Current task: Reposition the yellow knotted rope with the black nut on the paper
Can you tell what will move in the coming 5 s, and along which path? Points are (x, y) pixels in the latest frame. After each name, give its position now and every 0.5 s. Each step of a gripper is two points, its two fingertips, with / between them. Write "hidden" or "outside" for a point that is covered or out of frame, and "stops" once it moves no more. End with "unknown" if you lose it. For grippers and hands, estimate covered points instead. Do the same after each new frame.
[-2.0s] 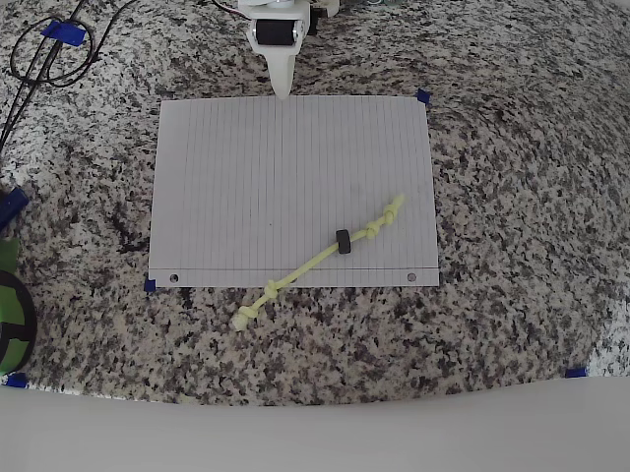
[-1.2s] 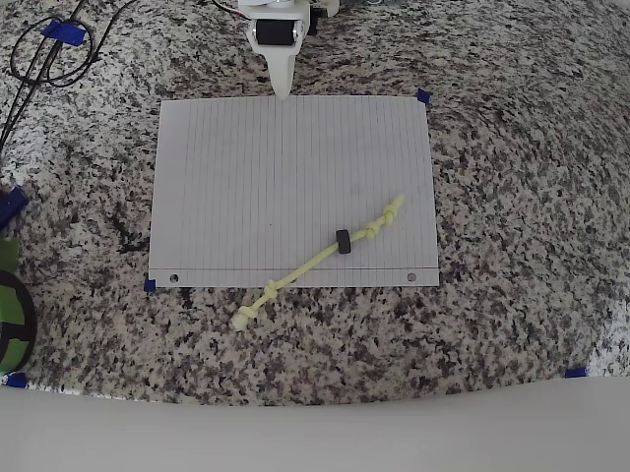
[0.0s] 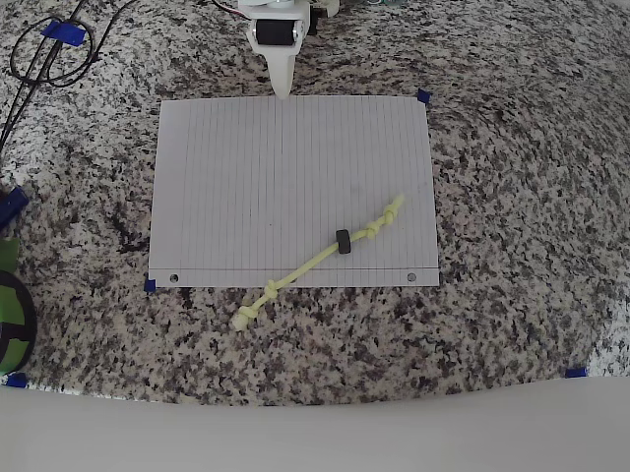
white gripper with green pads: (282, 96)/(283, 98) (282, 96)/(285, 98) (285, 99)/(286, 101) (302, 113)/(306, 116) (312, 156)/(323, 162) (352, 188)/(376, 198) (372, 201)/(399, 212) (376, 206)/(403, 218) (378, 210)/(404, 223) (377, 214)/(398, 225) (375, 217)/(389, 223)

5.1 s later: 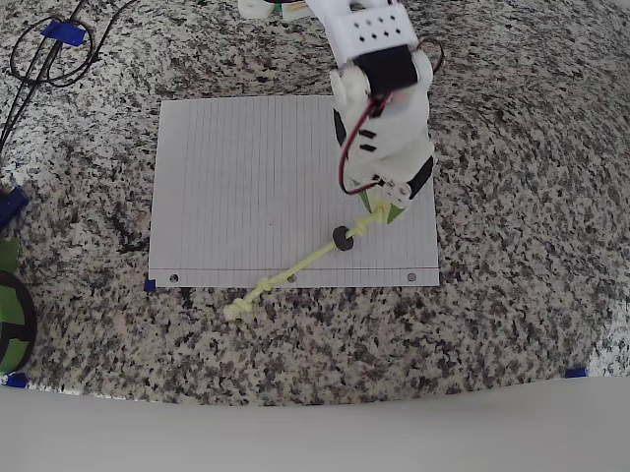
yellow knotted rope with black nut: (313, 257) (350, 217) (336, 144) (199, 131) (189, 141) (240, 148) (264, 147) (273, 145) (281, 144) (287, 160) (287, 160)
white gripper with green pads: (375, 217)/(387, 223) (390, 180)/(406, 189) (346, 118)/(353, 126) (205, 116)/(209, 123) (215, 118)/(227, 126) (290, 117)/(305, 122) (321, 114)/(346, 119) (332, 112)/(373, 115) (342, 113)/(399, 111) (339, 116)/(365, 126) (293, 121)/(327, 138)

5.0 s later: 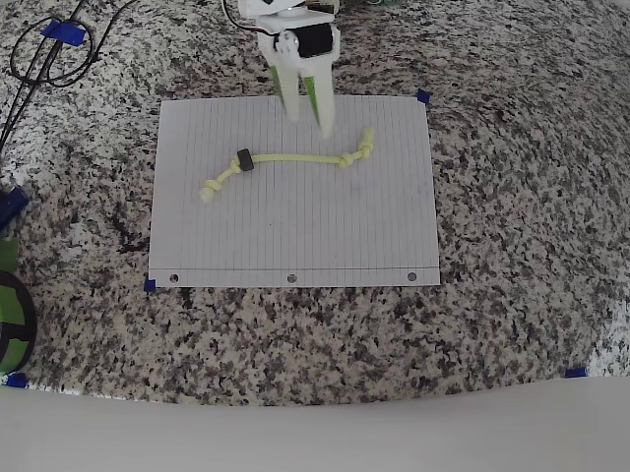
yellow knotted rope with black nut: (287, 160) (287, 160) (287, 160) (287, 160) (284, 158) (263, 159) (207, 147) (143, 113) (130, 102) (182, 114) (237, 131)
white gripper with green pads: (293, 121)/(327, 138) (224, 148)/(263, 169) (189, 168)/(224, 188) (198, 178)/(225, 194) (201, 186)/(221, 197) (186, 178)/(196, 185) (145, 134)/(149, 140) (103, 77)/(105, 81) (95, 71)/(96, 75) (170, 99)/(178, 105) (273, 113)/(292, 116)

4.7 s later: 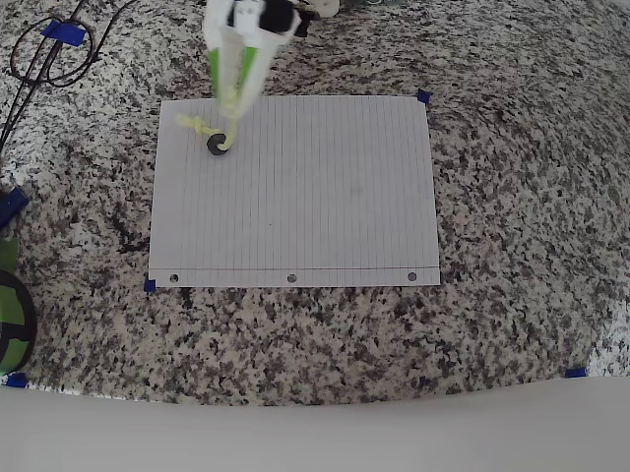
yellow knotted rope with black nut: (217, 126) (250, 134) (269, 135) stops
white gripper with green pads: (222, 109)/(234, 118) (308, 115)/(331, 114) (326, 119)/(365, 111) (314, 120)/(353, 115) (282, 118)/(308, 118) (257, 112)/(262, 117) (281, 105)/(282, 108) stops

